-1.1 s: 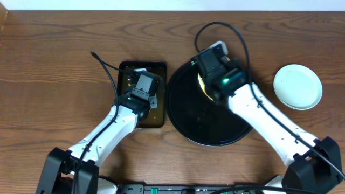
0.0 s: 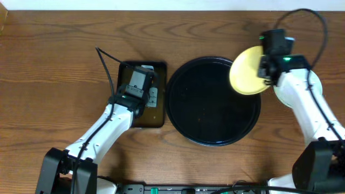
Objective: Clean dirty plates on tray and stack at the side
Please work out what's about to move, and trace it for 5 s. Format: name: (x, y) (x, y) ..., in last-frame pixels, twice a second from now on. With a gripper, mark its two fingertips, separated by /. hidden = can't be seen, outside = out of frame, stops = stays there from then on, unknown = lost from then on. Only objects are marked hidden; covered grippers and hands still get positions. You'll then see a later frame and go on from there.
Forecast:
yellow plate: (252, 71) (275, 78) (298, 86) stops
robot's left gripper: (146, 90)/(147, 90) (148, 91)/(149, 91) (140, 88)/(156, 91) (125, 91)/(144, 90) (113, 104)/(136, 100) (106, 111)/(130, 108) (107, 112)/(131, 108) (108, 113)/(132, 109) (109, 114)/(133, 110) stops
robot's right gripper: (281, 70)/(281, 70) (332, 87)/(332, 87) (316, 77)/(322, 81) (253, 74)/(275, 77) (245, 92)/(270, 92) (251, 102)/(279, 101) (251, 103)/(279, 102) (255, 98)/(285, 96) (254, 104)/(285, 100) (249, 112)/(279, 108) (249, 112)/(279, 108)

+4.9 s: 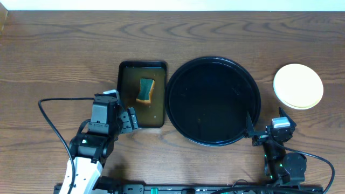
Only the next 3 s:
robot's left gripper: (111, 116)/(134, 112) (111, 116)/(134, 112) (106, 117)/(130, 112) (93, 115)/(116, 110) (90, 111)/(115, 108) stops

